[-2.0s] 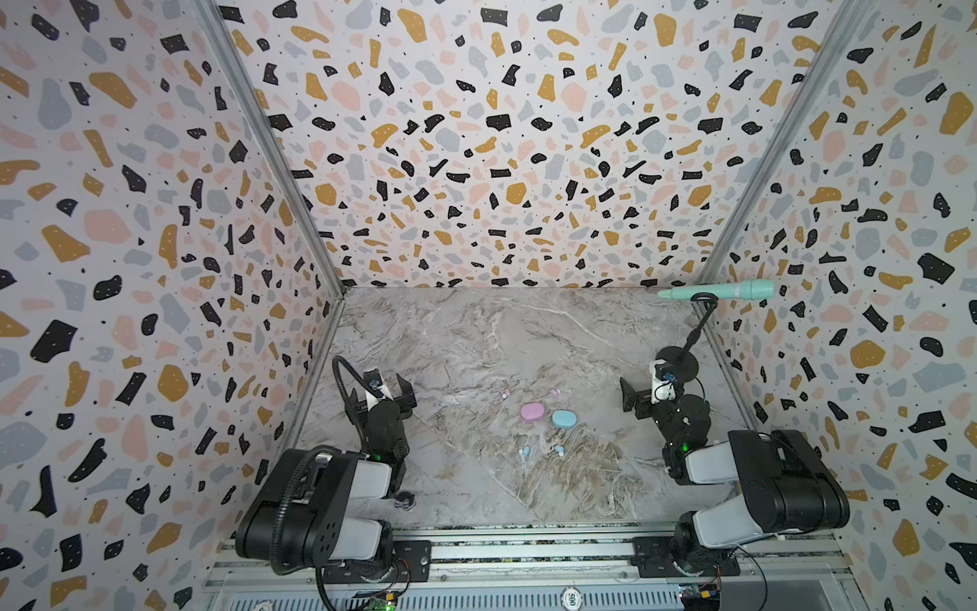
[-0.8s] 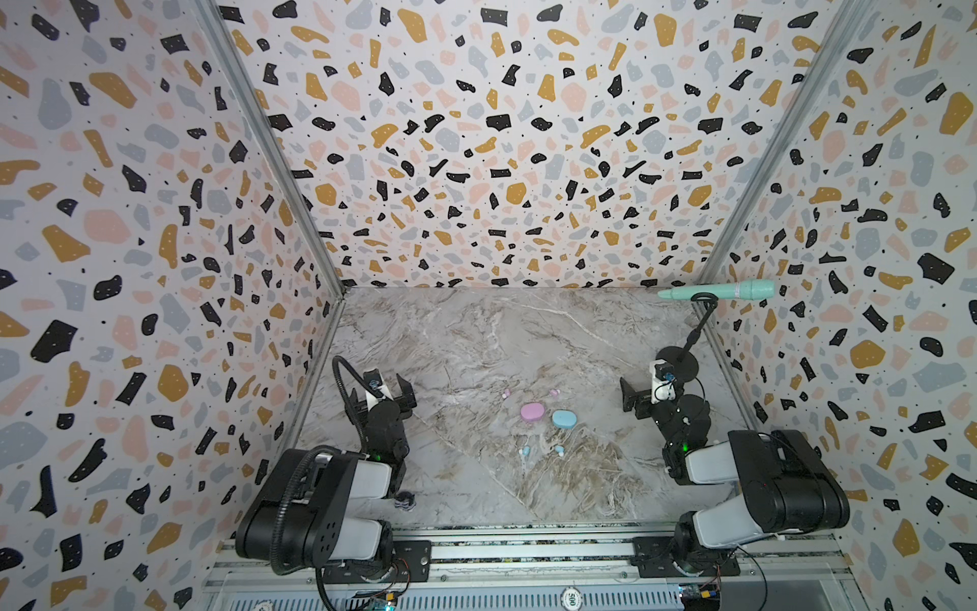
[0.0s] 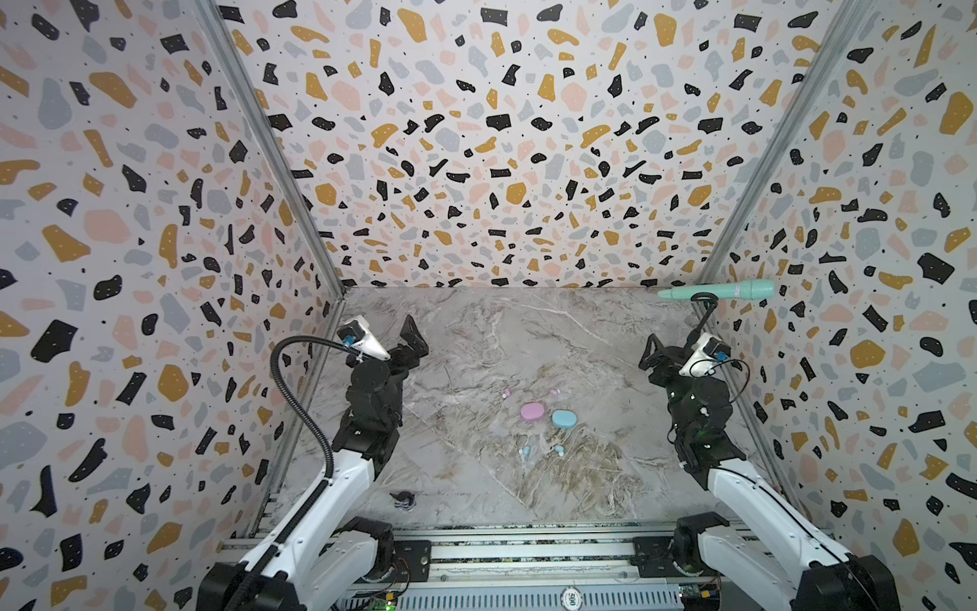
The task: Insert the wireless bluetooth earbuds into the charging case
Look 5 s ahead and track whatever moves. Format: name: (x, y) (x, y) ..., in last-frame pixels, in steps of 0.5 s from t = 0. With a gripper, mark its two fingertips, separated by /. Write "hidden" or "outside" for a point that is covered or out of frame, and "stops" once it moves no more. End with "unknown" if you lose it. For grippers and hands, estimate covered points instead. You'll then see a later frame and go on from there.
robot's left gripper: (369, 335)/(409, 319) (392, 353)/(431, 337) (396, 376)/(441, 369) (393, 375)/(439, 368) (392, 375)/(438, 368) (392, 375)/(437, 367) (392, 375)/(437, 367) (392, 375)/(437, 367) (398, 377)/(443, 371) (422, 389)/(464, 390) (424, 388)/(465, 390)
robot's right gripper: (655, 338)/(688, 351) (593, 344)/(626, 355) (557, 389)/(593, 399) (546, 408)/(579, 416) stops

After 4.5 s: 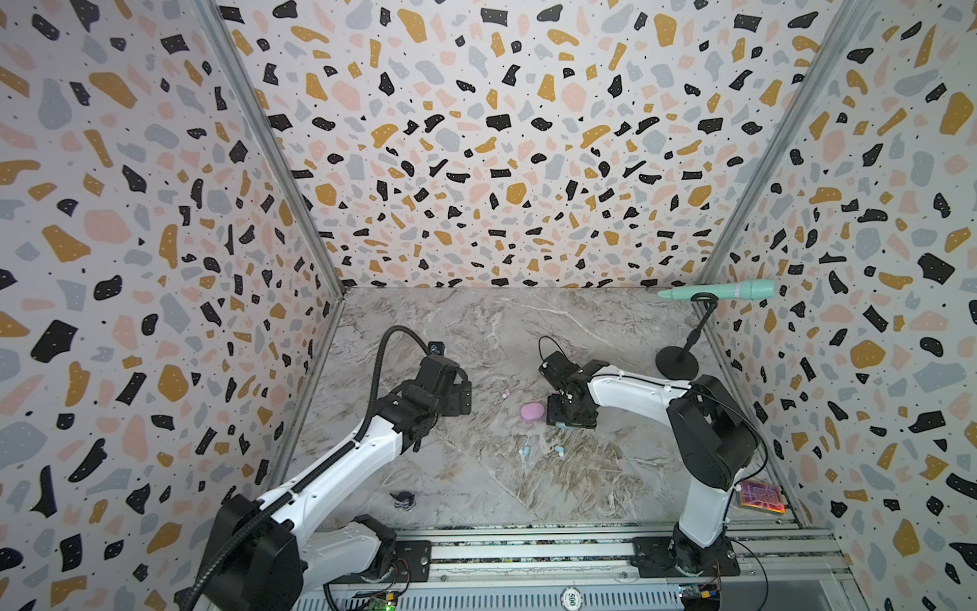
blue earbud charging case: (565, 419) (565, 419) (566, 420) (566, 420) (563, 414) (557, 405) (546, 412) (536, 420) (529, 427) (525, 431) (522, 435)
robot's left gripper: (422, 389)/(464, 390) (424, 388)/(465, 390) (424, 389)/(466, 391) (425, 389)/(466, 391) (429, 388)/(470, 392) (468, 389)/(506, 413) (481, 396)/(507, 433) (497, 409)/(518, 449) (504, 405)/(525, 446) (509, 410)/(526, 447) (513, 416)/(527, 445)
robot's right gripper: (551, 418)/(575, 422) (551, 414)/(576, 419) (551, 415)/(574, 419) (552, 417)/(573, 422) (551, 415)/(572, 419) (542, 403)/(561, 403) (533, 415)/(546, 410) (525, 424)/(533, 416) (522, 431)/(529, 423) stops

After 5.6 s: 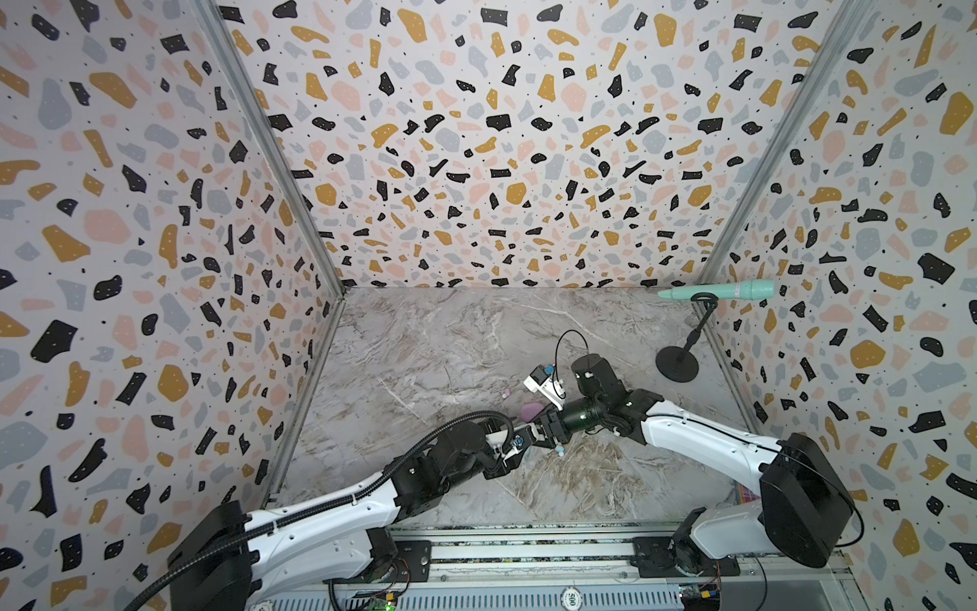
blue earbud charging case: (522, 437) (522, 438) (522, 438) (522, 438) (522, 438) (522, 440) (523, 440) (526, 442) (530, 443) (540, 448) (535, 467)
robot's left gripper: (515, 419)/(526, 445) (514, 423)/(525, 449) (515, 424)/(525, 449) (516, 426)/(524, 447) (516, 426)/(524, 446) (516, 426)/(524, 447) (516, 426)/(524, 446) (518, 425)/(525, 445) (525, 433)/(532, 453) (543, 447)/(550, 466) (539, 466)/(542, 488)
robot's right gripper: (517, 440)/(523, 432) (518, 440)/(524, 432) (517, 442)/(523, 433) (517, 442)/(523, 433) (516, 442)/(523, 433) (514, 443)/(520, 433) (514, 443)/(520, 434) (516, 443)/(523, 432) (529, 435)/(540, 414) (562, 462)/(567, 429) (559, 487)/(560, 449)

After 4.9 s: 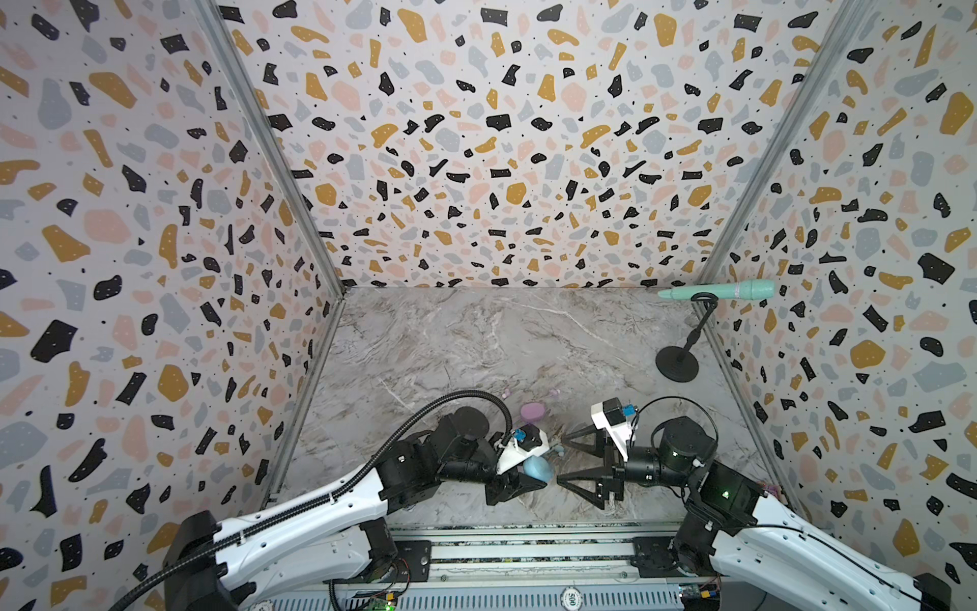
robot's right gripper: (562, 482)/(563, 446) (552, 485)/(556, 449) (543, 482)/(551, 449) (542, 475)/(552, 442) (542, 470)/(554, 438) (546, 459)/(559, 430) (545, 454)/(559, 426) (542, 456)/(551, 437) (542, 456)/(547, 443) (540, 456)/(542, 448) (540, 455)/(541, 451)

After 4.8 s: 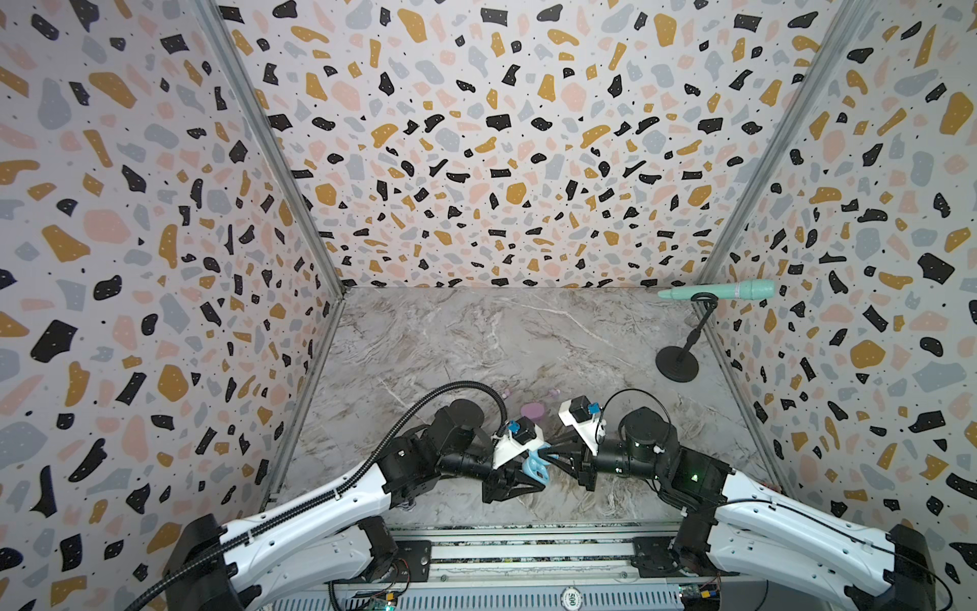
blue earbud charging case: (536, 464) (536, 462) (537, 440) (528, 412) (510, 416) (494, 418) (488, 417) stops
robot's left gripper: (539, 467)/(542, 487) (539, 468)/(542, 488) (534, 444)/(545, 492) (429, 371)/(474, 389) (364, 384)/(416, 372) stops
robot's right gripper: (540, 455)/(542, 450) (540, 456)/(541, 452) (542, 431)/(543, 429) (537, 403)/(538, 401) (507, 402)/(508, 399) (496, 407)/(497, 405) (491, 409)/(492, 406) (486, 407)/(487, 404) stops

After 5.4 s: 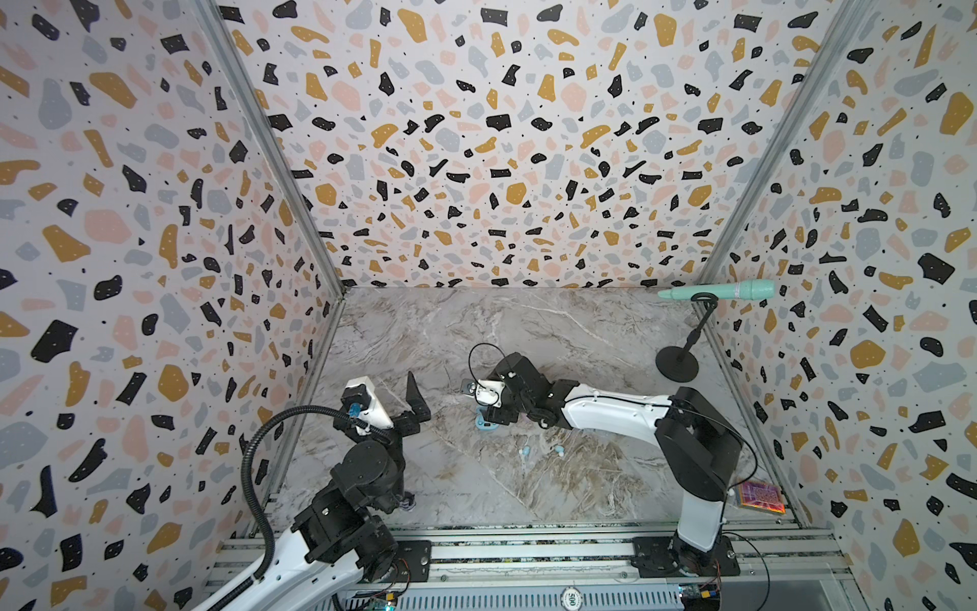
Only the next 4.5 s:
robot's left gripper: (360, 387)/(411, 374) (378, 382)/(428, 376) (431, 358)/(479, 365) (435, 375)/(481, 385) (452, 382)/(494, 397) (479, 402)/(515, 425) stops
robot's right gripper: (479, 408)/(486, 381) (493, 382)/(520, 348) (537, 394)/(569, 378) (538, 460)/(566, 453) (533, 466)/(559, 464) (533, 464)/(558, 464) stops

